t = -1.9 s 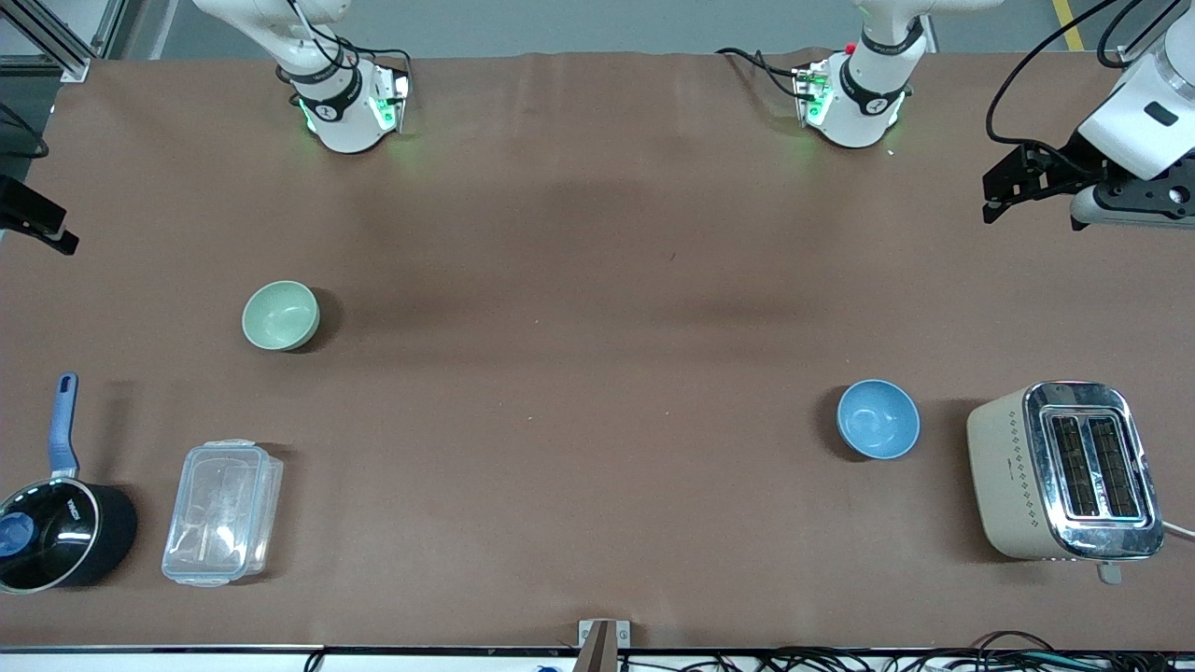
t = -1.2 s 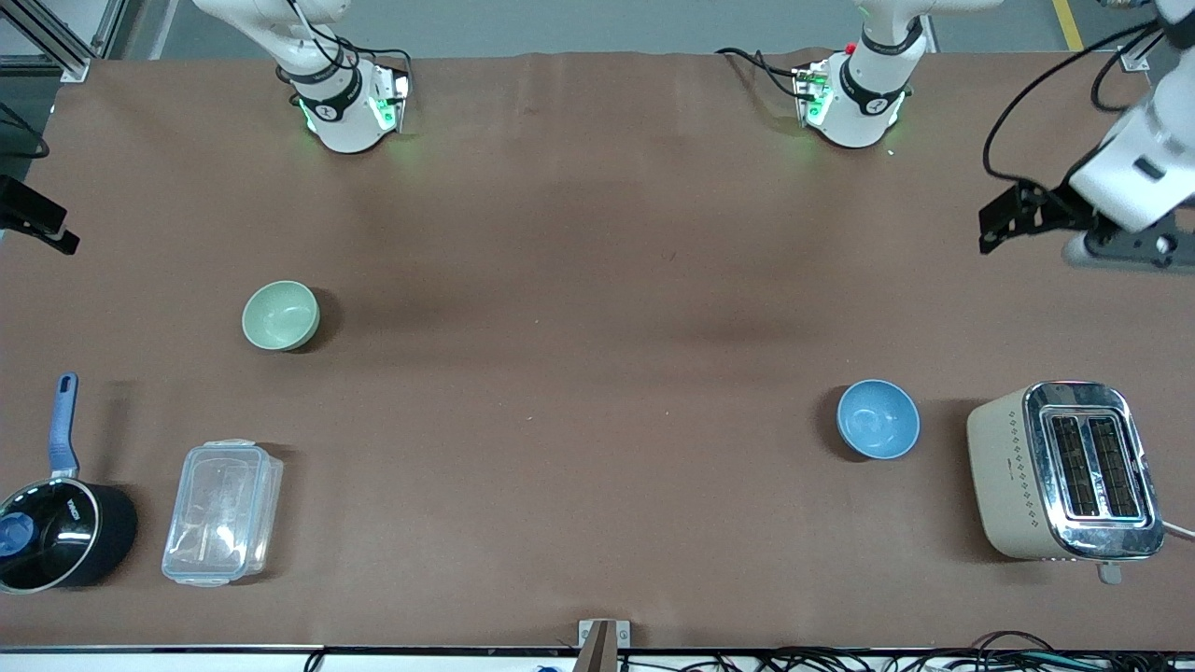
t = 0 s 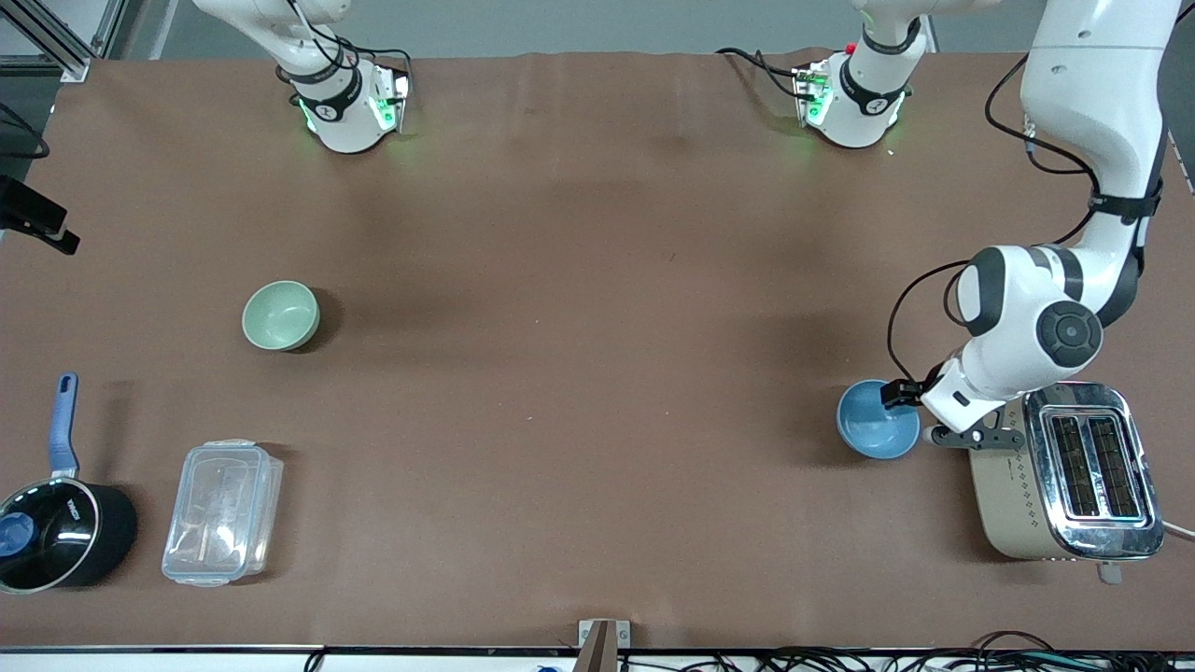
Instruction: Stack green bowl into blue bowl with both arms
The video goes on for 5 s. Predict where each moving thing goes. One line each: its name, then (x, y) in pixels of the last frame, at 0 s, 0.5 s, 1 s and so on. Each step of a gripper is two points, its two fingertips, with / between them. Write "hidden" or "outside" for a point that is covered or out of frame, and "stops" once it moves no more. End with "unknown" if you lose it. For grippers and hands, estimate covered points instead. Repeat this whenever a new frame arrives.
blue bowl: (878, 418) (876, 418) (870, 417) (753, 396) (631, 361) (570, 340) stops
robot's left gripper: (889, 405)/(938, 407) (903, 418)/(932, 419) (908, 422)/(911, 423) (794, 405)/(797, 405) (656, 355)/(659, 355) (601, 335)/(604, 334) (599, 342)/(601, 342) (596, 370)/(629, 364) (744, 396)/(804, 380) (928, 347)/(1004, 340) (994, 285)/(1075, 284)
robot's right gripper: outside/(73, 248) outside/(73, 248) outside/(72, 247) outside/(70, 251) (68, 290)/(129, 297) (141, 303)/(192, 308) (187, 316)/(229, 319) (223, 318)/(259, 318) (235, 321)/(268, 320) (254, 320)/(260, 320) (258, 315)/(260, 315)

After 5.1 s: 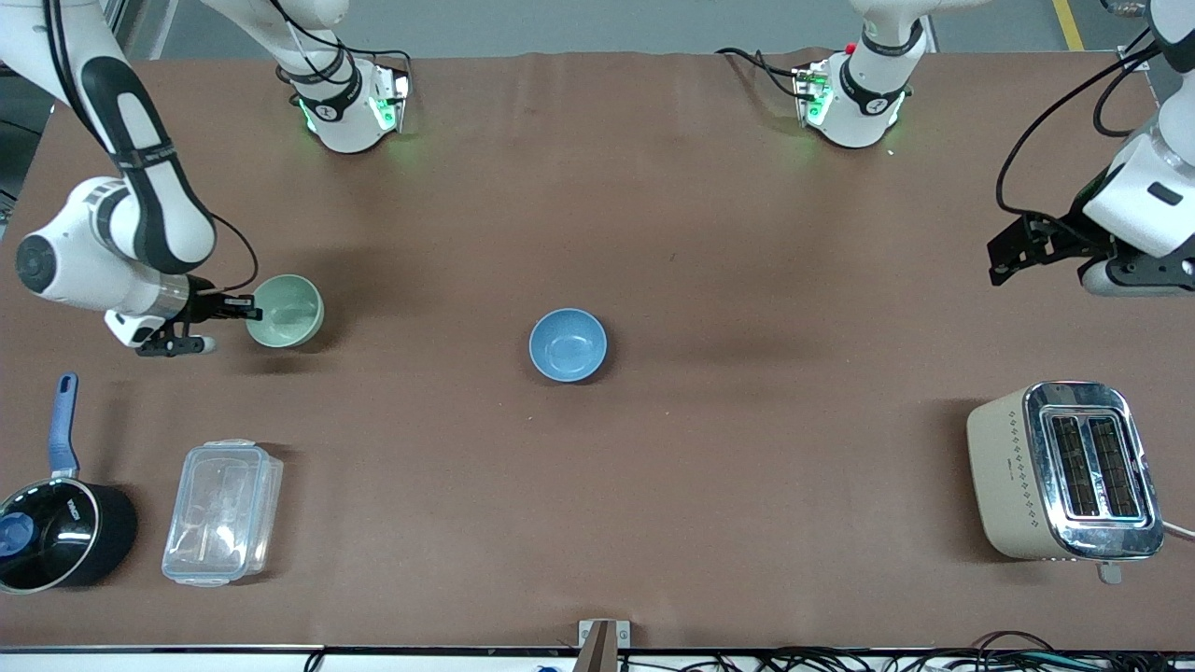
green bowl: (284, 310) (257, 314) (336, 330) (420, 346) (501, 353) (530, 344) (553, 334) (559, 336) stops
robot's left gripper: (996, 279)/(1077, 278) (989, 234)/(1068, 235) (990, 230)/(1069, 231) (988, 235)/(1066, 235) stops
robot's right gripper: (255, 314)/(257, 314) (228, 318)/(230, 318) (297, 328)/(299, 328) (391, 340)/(393, 340) (487, 345)/(489, 346) (509, 338)/(511, 338) (523, 326)/(525, 326) (528, 328)/(529, 329) (533, 331)/(534, 332) (527, 334)/(539, 338) (440, 327)/(487, 342)

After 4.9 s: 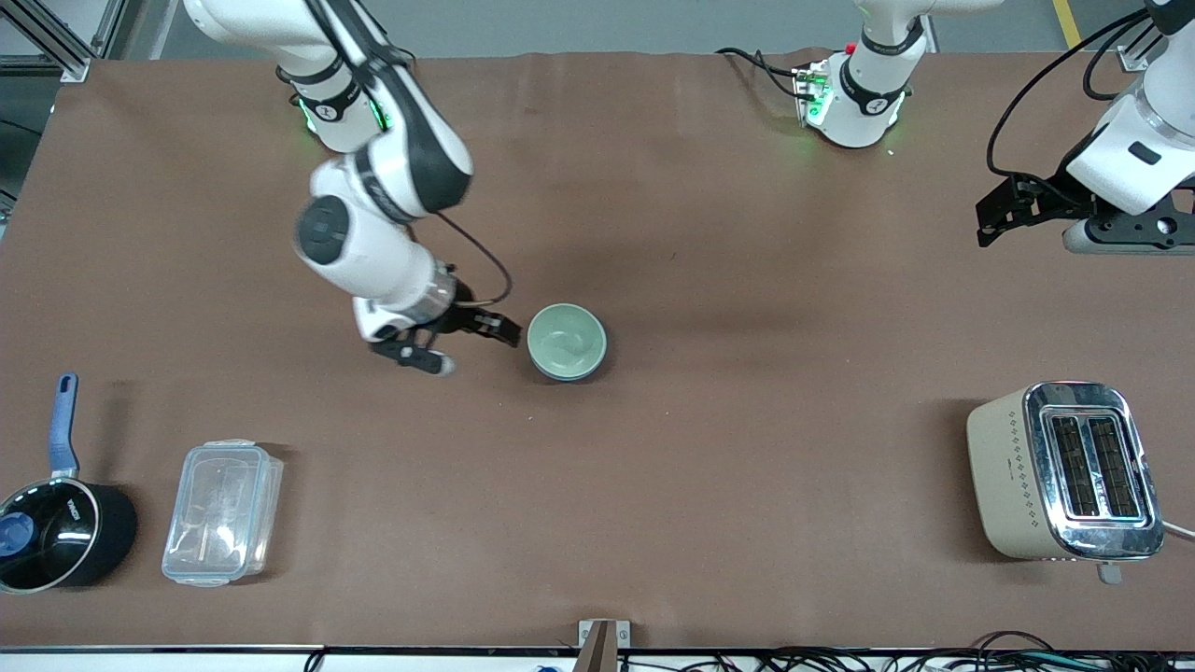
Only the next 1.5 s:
robot's right gripper: (472, 329)/(514, 342) (215, 329)/(274, 345) outside/(64, 319) outside/(68, 275)

